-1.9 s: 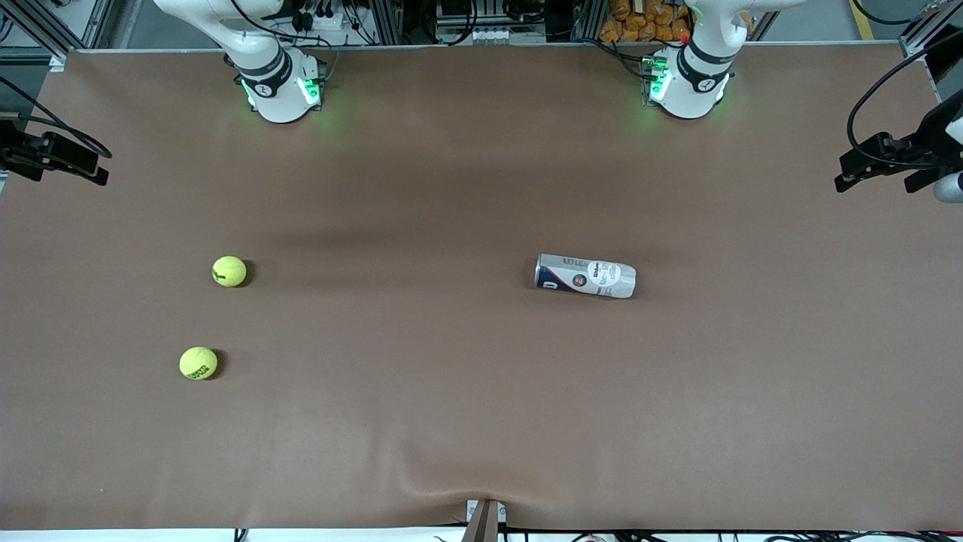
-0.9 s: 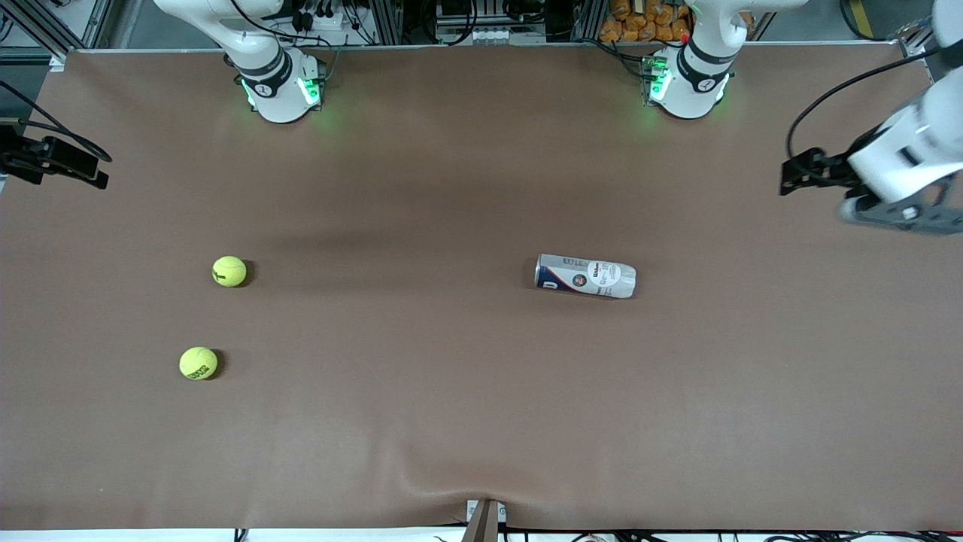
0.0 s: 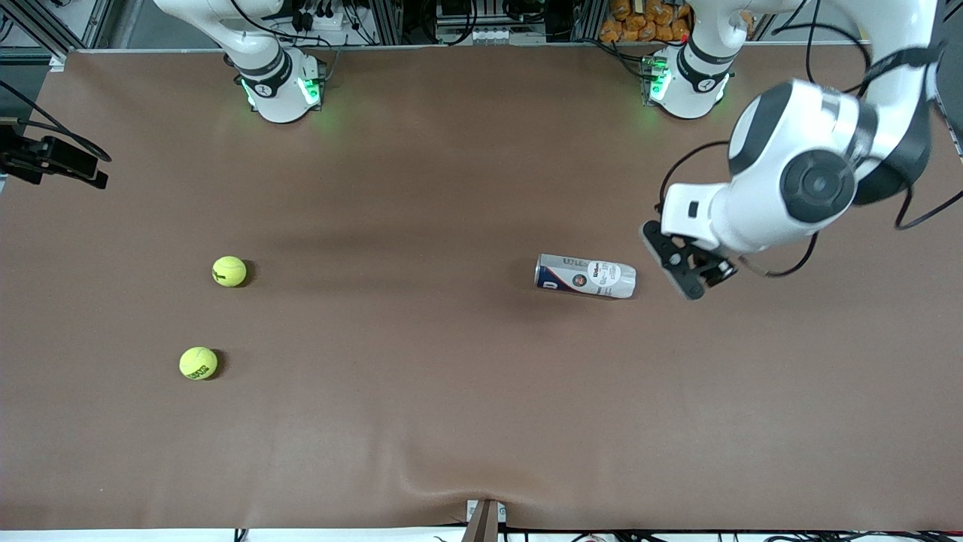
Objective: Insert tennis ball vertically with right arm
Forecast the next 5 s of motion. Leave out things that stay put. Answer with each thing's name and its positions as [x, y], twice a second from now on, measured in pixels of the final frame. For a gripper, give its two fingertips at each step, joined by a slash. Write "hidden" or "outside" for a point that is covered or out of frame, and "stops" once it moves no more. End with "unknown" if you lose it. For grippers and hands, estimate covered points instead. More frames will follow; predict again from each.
robot's left gripper: [661, 225]/[692, 267] [636, 249]/[652, 295] [627, 254]/[634, 301] [625, 252]/[629, 298] [613, 256]/[613, 299] [606, 252]/[603, 292] [606, 256]/[603, 295] [601, 258]/[598, 295] [604, 259]/[599, 295] [599, 263]/[594, 293] [598, 273]/[595, 291]
robot's right gripper: [44, 179]/[104, 183] [44, 179]/[104, 183] [44, 179]/[104, 183] [44, 179]/[104, 183] [46, 186]/[105, 190] [47, 189]/[107, 193] [48, 191]/[107, 195] [48, 191]/[107, 195] [67, 203]/[125, 205] [137, 255]/[191, 253] [170, 275]/[221, 273]

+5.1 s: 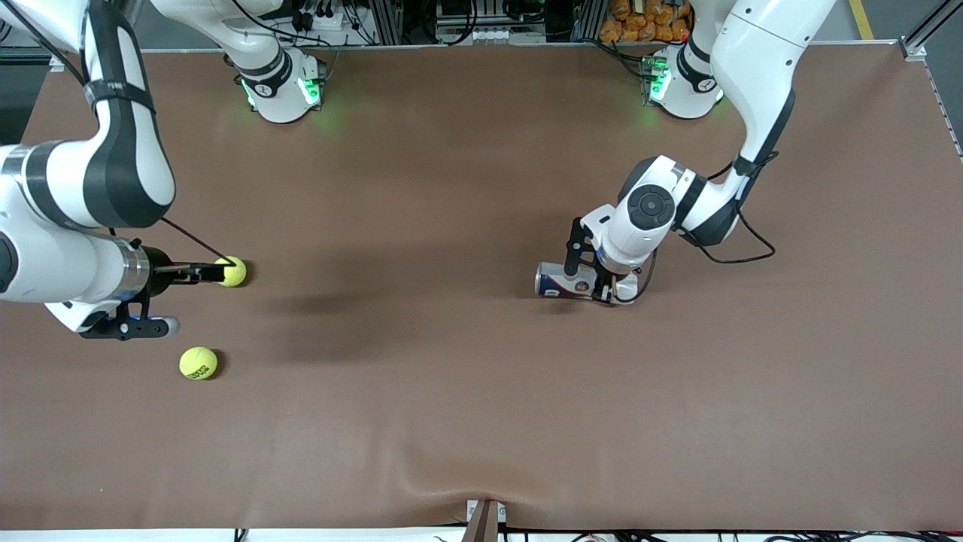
white and blue tennis ball can: [585, 283] [550, 286] [517, 289] [489, 296] [464, 290] [438, 275] [419, 263] stops
yellow tennis ball: [229, 271] [229, 271] [229, 271] [229, 271] [228, 272] [228, 273] [215, 279] [228, 269] [270, 261] [328, 257] [386, 253]
robot's left gripper: [598, 277]/[596, 295] [566, 275]/[566, 298] [529, 275]/[532, 301] [502, 291]/[504, 318] [458, 279]/[459, 309] [427, 263]/[427, 292] stops
robot's right gripper: [171, 276]/[220, 275] [193, 270]/[235, 272] [200, 277]/[239, 280] [200, 275]/[238, 279] [208, 272]/[245, 275] [215, 273]/[241, 276] [201, 281]/[228, 284] [209, 270]/[238, 271] [268, 259]/[299, 265] [352, 229]/[382, 242] [389, 234]/[419, 246]

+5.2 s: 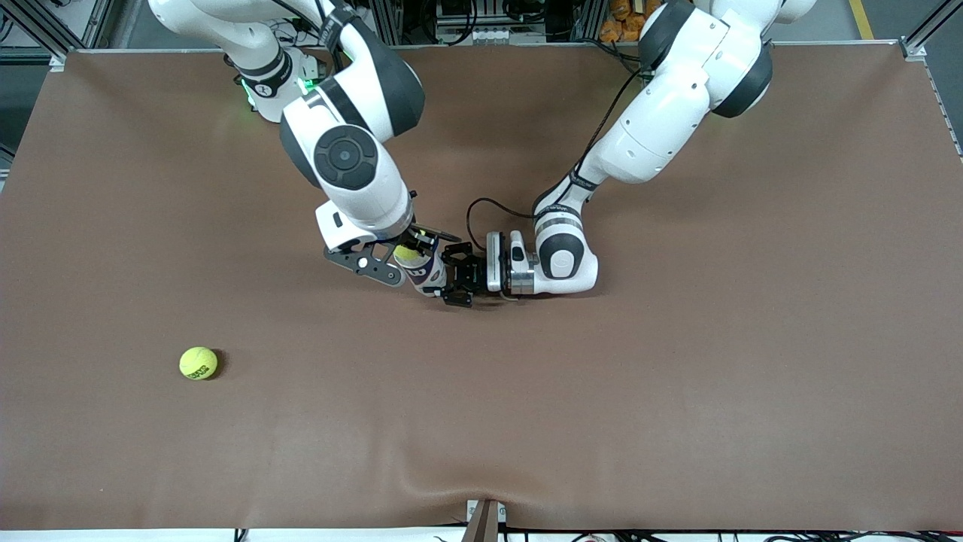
robot's right gripper: [391, 238]/[422, 249] [394, 244]/[425, 255] [382, 245]/[426, 261] [339, 255]/[384, 273] [221, 283]/[268, 297] [165, 318]/[213, 322] [157, 362]/[202, 352] [163, 373]/[205, 356] [176, 370]/[216, 354] [178, 367]/[212, 352] [187, 368]/[213, 358]

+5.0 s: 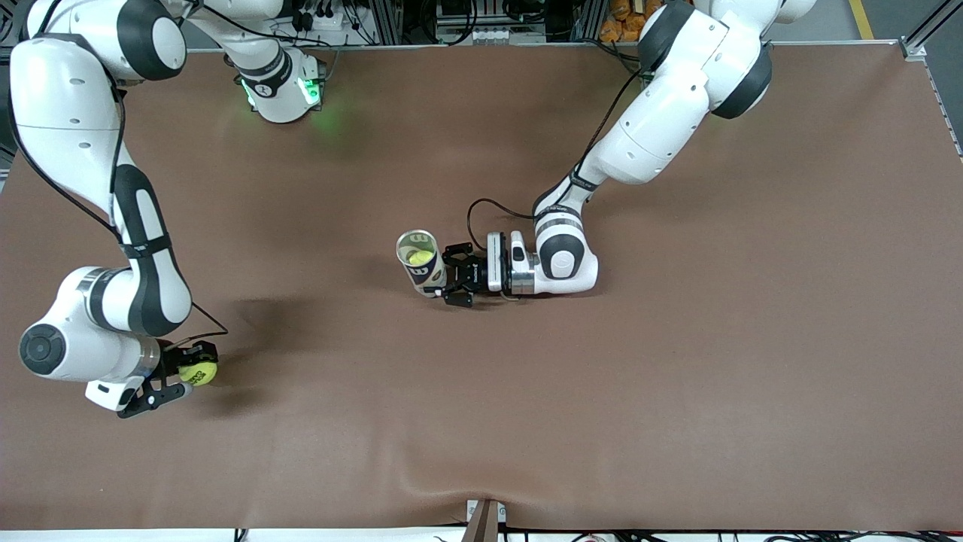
yellow tennis ball: [197, 367] [252, 324] [304, 287] [350, 273] [396, 260] [418, 253] stops
robot's left gripper: [424, 263]/[424, 289] [424, 263]/[424, 289] [424, 263]/[424, 289] [424, 264]/[424, 289] [424, 264]/[424, 289] [425, 264]/[424, 289] [425, 264]/[424, 289] [425, 263]/[425, 290] [435, 263]/[436, 301] [445, 264]/[445, 303] [502, 266]/[498, 307]
robot's right gripper: [186, 369]/[213, 358] [217, 331]/[247, 326] [306, 266]/[338, 268] [370, 224]/[402, 232] [396, 225]/[426, 235] [399, 226]/[435, 239] [395, 226]/[437, 242] [355, 239]/[398, 260] [289, 254]/[333, 272] [209, 237]/[257, 248] [110, 212]/[161, 216]

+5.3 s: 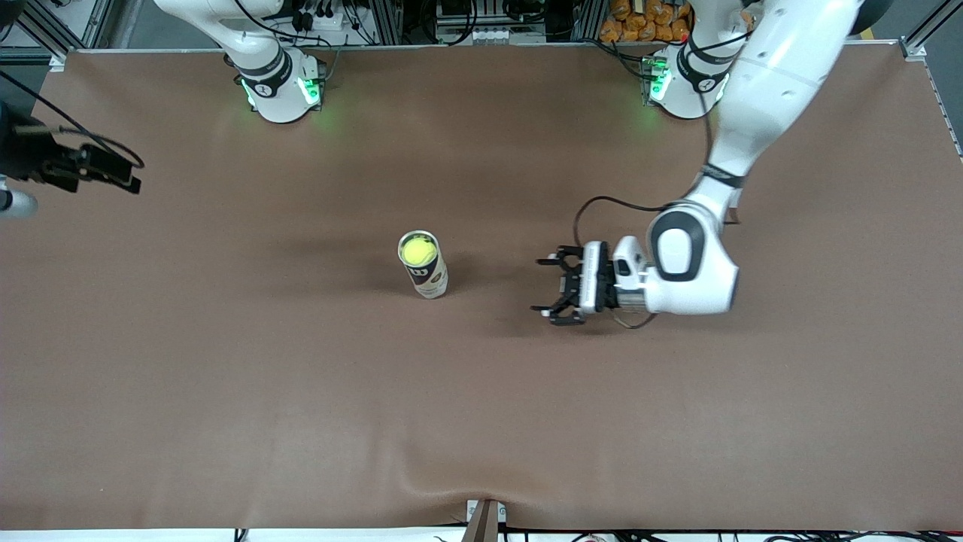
robot's left gripper: [537, 264]/[533, 307] [625, 267]/[620, 314] [662, 264]/[662, 311] [743, 248]/[758, 291] [783, 213]/[829, 251] [849, 156]/[919, 168] [862, 124]/[930, 127] [865, 154]/[935, 154] [856, 161]/[923, 157] stops
robot's right gripper: [81, 187]/[138, 188] [65, 168]/[128, 167] [58, 167]/[120, 169] [67, 181]/[127, 184] [57, 190]/[119, 188] [52, 195]/[114, 194] stops

